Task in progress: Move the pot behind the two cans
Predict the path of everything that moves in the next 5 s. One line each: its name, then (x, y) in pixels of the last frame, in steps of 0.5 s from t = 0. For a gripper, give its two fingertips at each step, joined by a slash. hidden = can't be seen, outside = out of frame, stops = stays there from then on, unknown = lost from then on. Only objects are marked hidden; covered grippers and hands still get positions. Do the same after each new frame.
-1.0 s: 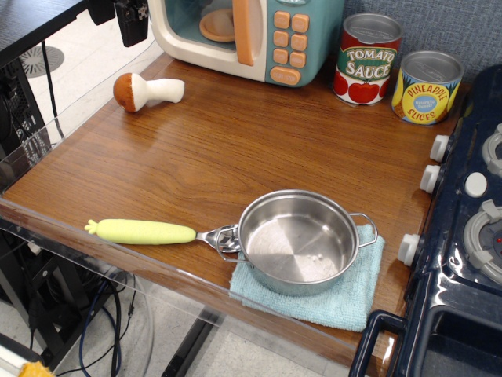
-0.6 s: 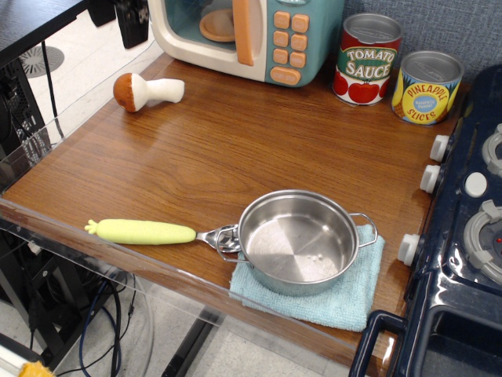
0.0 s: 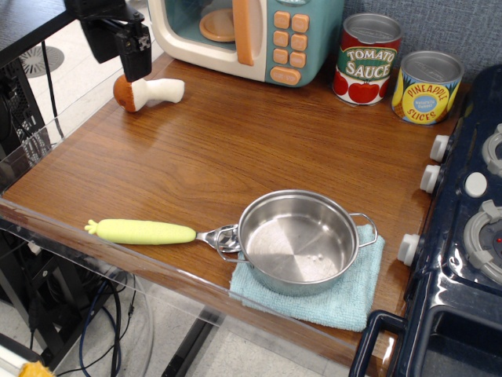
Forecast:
silver pot with two handles: (297, 243) (297, 243) (297, 243) (297, 243) (297, 243) (270, 229) (260, 152) (293, 135) (326, 119) (349, 133) (351, 135)
black robot gripper: (104, 60)/(138, 79) (138, 90)/(177, 111) (210, 142)/(253, 170) (232, 181)/(265, 211) (246, 220)/(264, 242) (226, 205)/(237, 216) (215, 141)/(224, 149) (247, 127)/(256, 134) (278, 113)/(289, 119) (301, 126)/(311, 130) (296, 131)/(316, 138)

